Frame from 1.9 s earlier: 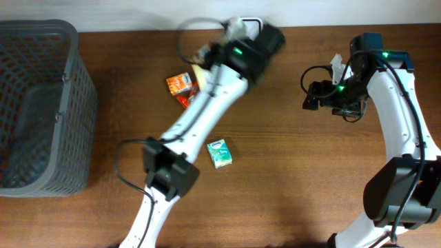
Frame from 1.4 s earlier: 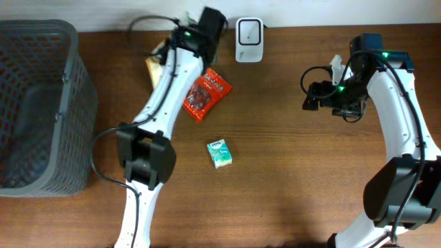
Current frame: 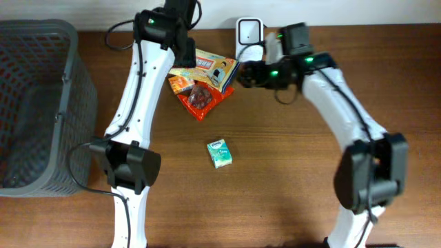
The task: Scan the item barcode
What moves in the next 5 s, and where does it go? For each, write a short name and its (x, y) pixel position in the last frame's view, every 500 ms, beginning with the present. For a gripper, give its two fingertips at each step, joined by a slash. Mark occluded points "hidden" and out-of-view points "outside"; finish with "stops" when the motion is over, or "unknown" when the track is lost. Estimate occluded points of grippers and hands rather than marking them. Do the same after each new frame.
yellow snack bag: (205, 69) (200, 65) (200, 65) (205, 63) (219, 74) (220, 76) (220, 76) (234, 96) (252, 124) (256, 130) (255, 128)
red Hacks candy bag: (204, 94) (204, 94) (204, 94) (203, 96) (203, 103) (203, 103) (202, 104) (199, 108) (195, 112) stops
robot's left gripper: (158, 60)/(183, 59) (134, 69)/(163, 65) stops
robot's right gripper: (239, 77)/(263, 79) (209, 82)/(229, 80) (216, 86)/(228, 83) (221, 87)/(221, 87) (238, 115)/(238, 115) (221, 104)/(245, 96) (221, 96)/(241, 86) (240, 109)/(240, 109) (251, 154)/(259, 152) (236, 126)/(263, 112) (243, 132)/(259, 122)

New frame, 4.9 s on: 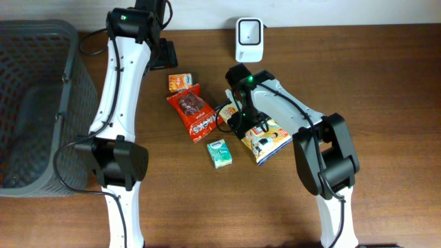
yellow snack bag: (256, 129) (253, 121) (265, 99) (273, 74) (257, 54) (252, 45) (270, 40) (394, 99) (400, 109) (407, 119) (413, 129)
robot's left gripper: (131, 69)/(165, 64) (130, 69)/(165, 64) (130, 69)/(165, 64) (131, 70)/(165, 65) (131, 71)/(165, 66) (131, 71)/(165, 66) (131, 71)/(165, 66) (131, 71)/(165, 66) (131, 71)/(165, 66) (141, 82)/(175, 76) (165, 115)/(195, 109)
robot's right gripper: (240, 135)/(261, 121) (250, 128)/(250, 128) (272, 102)/(272, 102) (275, 65)/(275, 65) (245, 45)/(245, 45) (249, 48)/(249, 48) (268, 39)/(268, 39) (400, 85)/(400, 85) (418, 114)/(429, 125) (398, 65)/(420, 94) (321, 56)/(348, 76)

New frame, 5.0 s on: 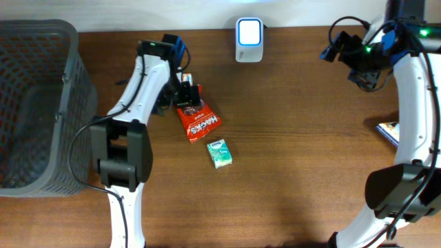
red Hacks candy bag: (194, 113) (195, 112) (186, 98) (181, 89) (180, 85) (179, 85) (181, 101) (181, 107) stops
robot's left gripper: (165, 115)/(195, 109) (187, 119)/(206, 115) (184, 107)/(191, 107) (194, 97)/(200, 99) (184, 89)/(190, 92) (175, 84)/(189, 90) (172, 94)/(191, 98) (193, 98)/(212, 104) (184, 112)/(201, 116) (188, 114)/(192, 115) (201, 94)/(201, 94)

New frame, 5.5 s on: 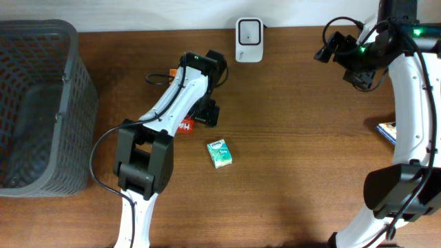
red Hacks candy bag: (179, 107) (188, 103) (197, 99) (206, 95) (240, 81) (262, 106) (242, 106) (243, 108) (249, 114) stops
small orange packet: (181, 78) hidden hidden hidden hidden (191, 68) (191, 68) hidden (191, 68) stops
robot's left gripper: (176, 117)/(205, 125) (171, 116)/(196, 129) (179, 120)/(179, 120) (203, 103)/(203, 103) (235, 89)/(235, 89) (249, 110)/(249, 110) (209, 88)/(228, 91) (234, 84)/(234, 84) (241, 113)/(241, 113) (252, 84)/(252, 84) (250, 97)/(250, 97)

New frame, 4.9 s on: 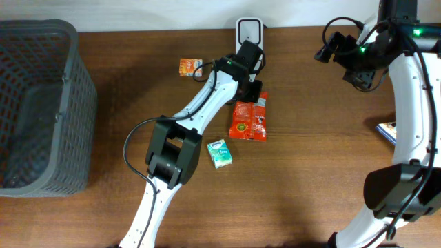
red Hacks candy bag: (249, 116) (249, 117) (249, 117) (249, 117) (249, 116) (249, 116) (249, 116) (246, 115) (241, 110) (232, 90) (238, 83)
robot's left gripper: (250, 96)/(250, 96) (249, 102)/(249, 102) (243, 128)/(243, 128) (173, 70)/(207, 67) (144, 73)/(179, 68) (144, 75)/(179, 69) stops
robot's right gripper: (316, 57)/(342, 76) (316, 57)/(342, 76) (316, 57)/(342, 76) (316, 57)/(342, 76) (303, 54)/(331, 68) (256, 105)/(276, 110) (250, 118)/(262, 122) (253, 118)/(258, 120) (248, 114)/(248, 114) (244, 94)/(244, 94) (250, 88)/(250, 88)

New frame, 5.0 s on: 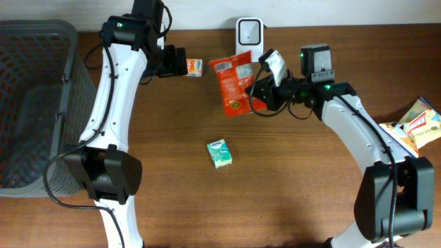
red Hacks candy bag: (238, 83) (303, 107) (299, 128) (280, 132) (272, 134) (272, 130) (270, 110) (266, 85) (252, 45) (273, 40) (328, 34)
robot's right gripper: (250, 88)/(250, 88) (310, 104)/(310, 104) (295, 138)/(312, 132) (261, 120)/(290, 111) (269, 120)/(286, 121) (266, 131)/(281, 133) (270, 129)/(270, 129) (266, 76)/(266, 76) (257, 40)/(257, 40) (255, 45)/(256, 45) (313, 26)/(313, 26)

